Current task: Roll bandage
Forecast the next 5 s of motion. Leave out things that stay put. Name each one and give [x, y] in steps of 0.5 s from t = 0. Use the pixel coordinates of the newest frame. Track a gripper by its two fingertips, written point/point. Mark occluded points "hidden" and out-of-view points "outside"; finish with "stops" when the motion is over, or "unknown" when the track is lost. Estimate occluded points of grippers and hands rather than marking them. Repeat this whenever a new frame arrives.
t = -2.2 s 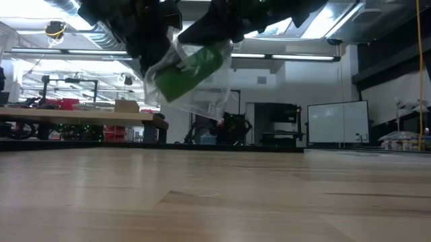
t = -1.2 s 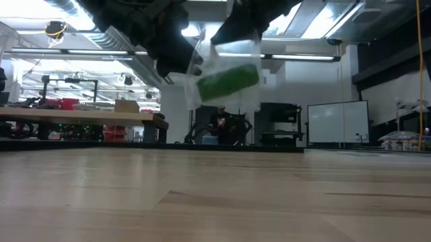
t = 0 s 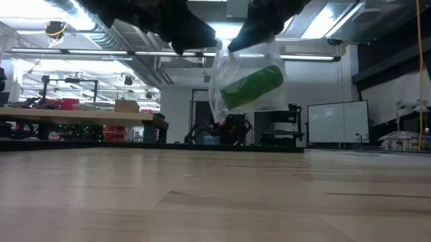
green bandage roll: [252, 87] [241, 78] [241, 79] [245, 80] [253, 81] [242, 95] [225, 111] [238, 112] [239, 113] [239, 114] [241, 116]
clear plastic bag: [247, 78] [238, 69] [237, 70] [241, 73] [247, 77] [240, 85] [231, 94] [241, 91] [242, 91] [242, 92] [244, 94]
robot's left gripper: [216, 43]/[214, 36] [216, 43]/[215, 36] [216, 40]/[215, 39] [212, 48]/[212, 47] [209, 52]/[209, 51] [209, 54]/[209, 54] [209, 52]/[209, 52] [210, 46]/[210, 46] [209, 46]/[209, 46] [210, 48]/[209, 45] [212, 43]/[211, 42]
robot's right gripper: [230, 50]/[230, 50] [222, 38]/[222, 38] [222, 38]/[222, 38] [222, 41]/[222, 41] [220, 37]/[220, 37] [217, 29]/[219, 35] [213, 33]/[216, 44] [212, 41]/[215, 50] [213, 42]/[213, 44] [213, 43]/[214, 43] [216, 46]/[216, 46]

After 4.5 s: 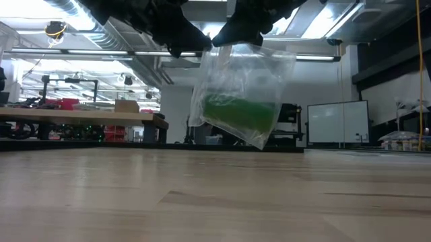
green bandage roll: [239, 114] [241, 116] [241, 113] [241, 112] [250, 104] [254, 100] [250, 98] [243, 85] [242, 65] [246, 41] [252, 37]
clear plastic bag: [242, 92] [244, 94] [243, 92] [244, 91] [248, 83] [251, 80] [250, 78] [244, 64] [243, 47] [248, 25] [255, 20]
robot's left gripper: [210, 48]/[209, 45] [212, 43]/[211, 42] [211, 44]/[211, 42] [211, 43]/[211, 43] [207, 49]/[207, 49] [206, 51]/[206, 50] [207, 54]/[206, 54] [205, 58]/[204, 58] [204, 57]/[204, 56] [204, 58]/[204, 57] [209, 51]/[208, 50]
robot's right gripper: [213, 43]/[214, 43] [216, 46]/[216, 46] [214, 43]/[214, 43] [213, 43]/[213, 43] [211, 37]/[211, 37] [210, 35]/[210, 35] [212, 37]/[212, 37] [209, 28]/[209, 28] [209, 17]/[209, 17] outside outside

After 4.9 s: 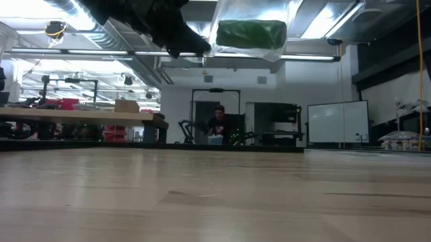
green bandage roll: [251, 34] [253, 46] [255, 57] [259, 50] [248, 34] [249, 21] [229, 6] hidden hidden hidden hidden
clear plastic bag: [255, 18] [257, 27] [260, 36] [261, 30] [253, 17] [250, 8] [228, 3] hidden hidden hidden hidden
robot's left gripper: [207, 53]/[207, 52] [213, 46]/[213, 45] [215, 43]/[215, 42] [221, 24]/[220, 20] [224, 9]/[223, 6] [224, 1]/[224, 1] outside outside outside outside outside

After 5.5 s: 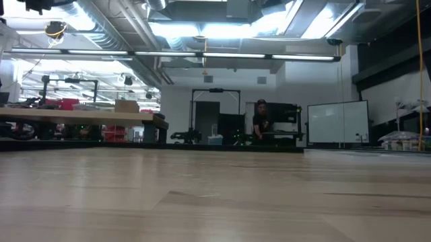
robot's left gripper: outside [61, 17]/outside [169, 2]/outside [215, 71]/[217, 63] [249, 71]/[252, 63] [281, 91]/[285, 85] [309, 106]/[315, 100] [331, 108]/[339, 103] [338, 130]/[346, 126] [336, 138]/[344, 134] [345, 133]/[354, 128]
robot's right gripper: outside outside [313, 7]/[313, 11] [339, 47]/[339, 47] [364, 93]/[365, 91] [386, 131]/[388, 127] [390, 143]/[393, 140] [373, 125]/[379, 125] [345, 105]/[351, 108] [335, 97]/[340, 101] [379, 124]/[387, 125]

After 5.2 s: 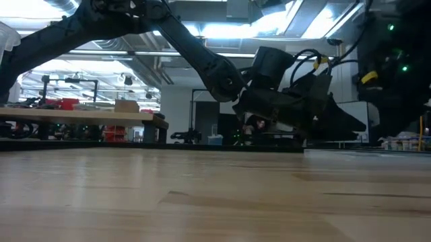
clear plastic lid: [370, 154] [366, 155] [350, 155] [334, 156] [322, 156] [303, 156] [279, 156] [255, 156] [246, 156] stops
robot's left gripper: [353, 132]/[360, 125] [364, 125]/[368, 114] [350, 82]/[344, 69] outside outside [165, 83]/[165, 83] [138, 123]/[138, 123] [156, 136]/[156, 136] [177, 124]/[177, 124] [197, 109]/[197, 109] [201, 140]/[201, 140]
robot's right gripper: [382, 136]/[391, 135] [377, 165]/[384, 162] [348, 165]/[355, 168] [328, 165]/[334, 170] [316, 163]/[321, 169] [299, 154]/[305, 162] [252, 149]/[257, 158] [198, 134]/[204, 145] [224, 92]/[228, 103] [311, 133]/[314, 138] [312, 147]/[316, 147]

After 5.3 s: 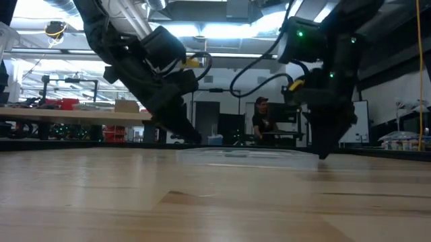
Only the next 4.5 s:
clear plastic lid: [247, 156] [237, 156] [215, 156] [209, 156] [208, 156] [210, 156] [210, 156] [204, 156] stops
robot's left gripper: [199, 142]/[199, 142] [189, 149]/[189, 149] [181, 155]/[181, 155] [181, 156]/[181, 156] [197, 133]/[197, 133] [154, 139]/[154, 139] [153, 156]/[153, 156] [160, 155]/[160, 155] stops
robot's right gripper: [315, 158]/[320, 158] [300, 158]/[306, 160] [275, 157]/[283, 161] [233, 121]/[239, 129] [253, 120]/[260, 126] [283, 149]/[290, 151] [284, 160]/[292, 161] [269, 159]/[277, 162] [269, 160]/[272, 161] [265, 158]/[266, 158]

